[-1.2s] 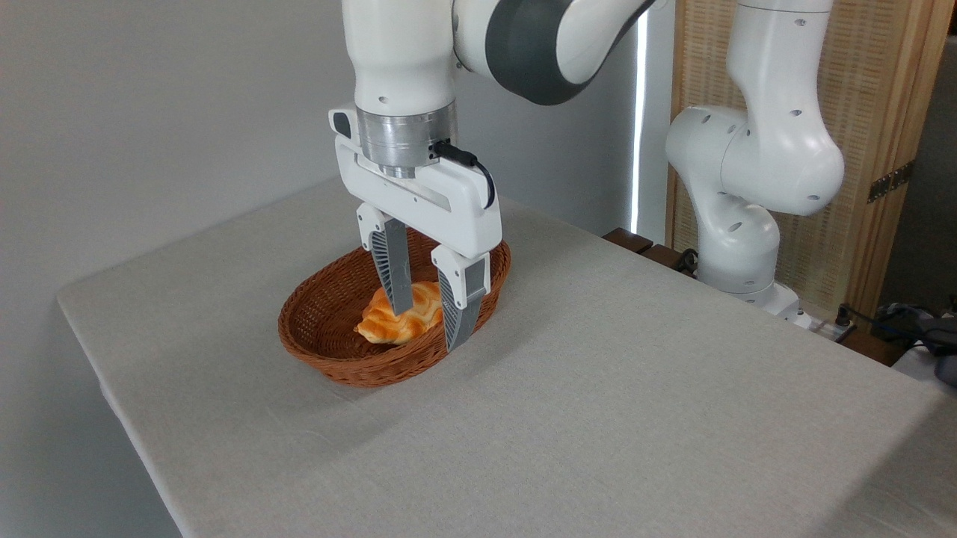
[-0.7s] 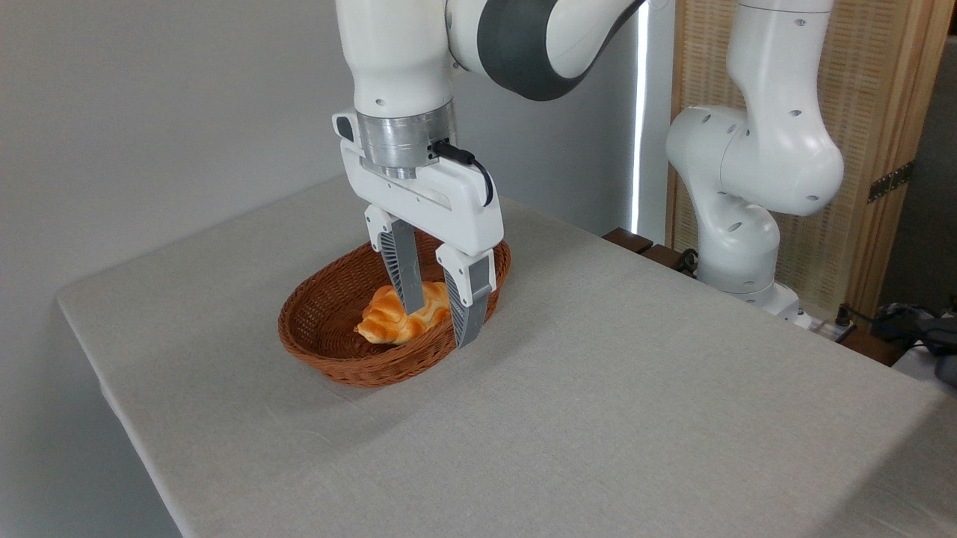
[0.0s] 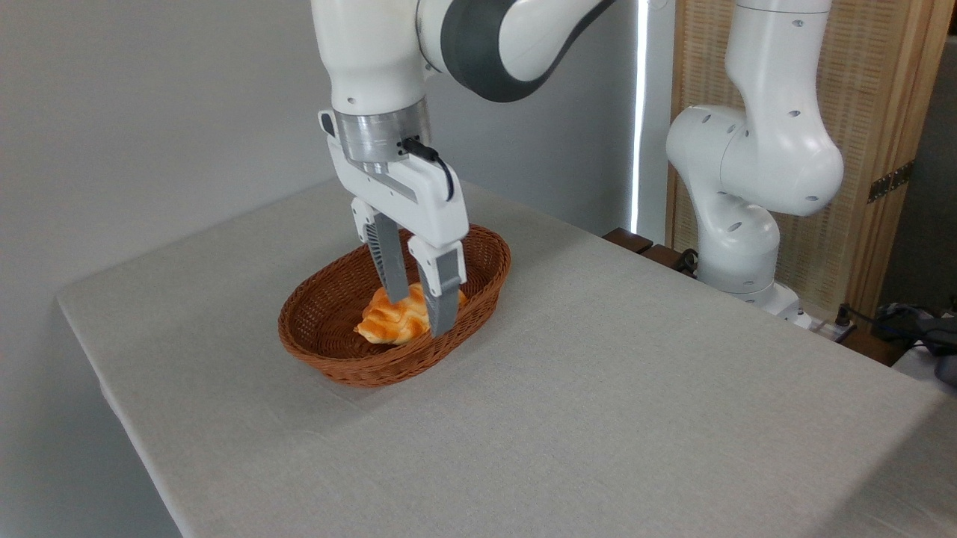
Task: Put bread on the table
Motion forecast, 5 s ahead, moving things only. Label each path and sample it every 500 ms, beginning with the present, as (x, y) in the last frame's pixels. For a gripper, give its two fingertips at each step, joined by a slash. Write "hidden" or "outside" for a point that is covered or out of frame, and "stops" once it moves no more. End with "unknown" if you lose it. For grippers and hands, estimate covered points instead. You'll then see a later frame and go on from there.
robot gripper: (396, 303)/(437, 336) (372, 294)/(410, 329) (373, 301)/(406, 334) (373, 304)/(404, 336) (373, 306)/(404, 337) (377, 310)/(398, 332) (378, 312)/(395, 329) (378, 312)/(394, 328) (376, 308)/(392, 325) (374, 301)/(389, 317) (371, 291)/(386, 306)

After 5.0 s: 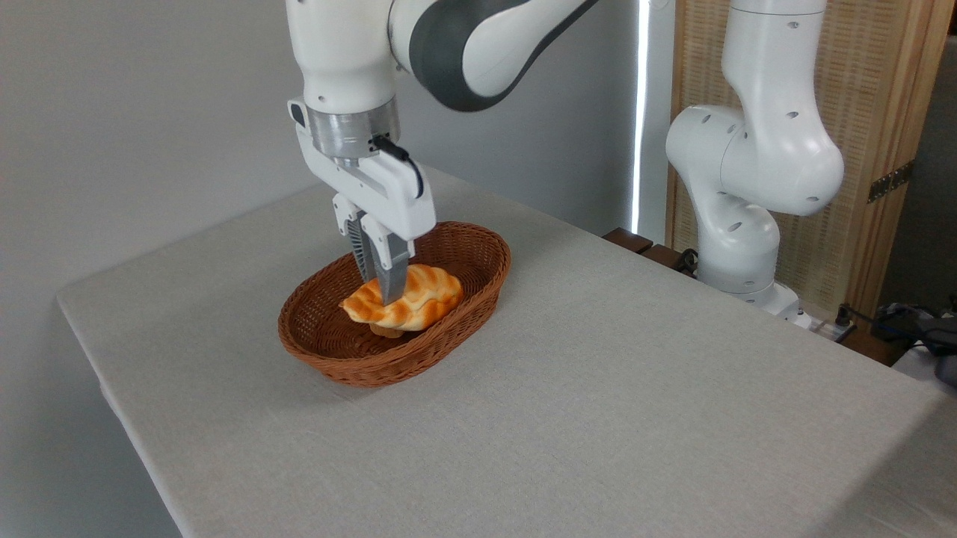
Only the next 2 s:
golden braided bread loaf: (402, 299) (429, 301) (459, 326) (473, 428) (484, 510)
robot gripper: (371, 291)/(386, 306) (397, 290)/(418, 307) (423, 314)/(447, 332) (417, 317)/(458, 341) (411, 320)/(467, 348)

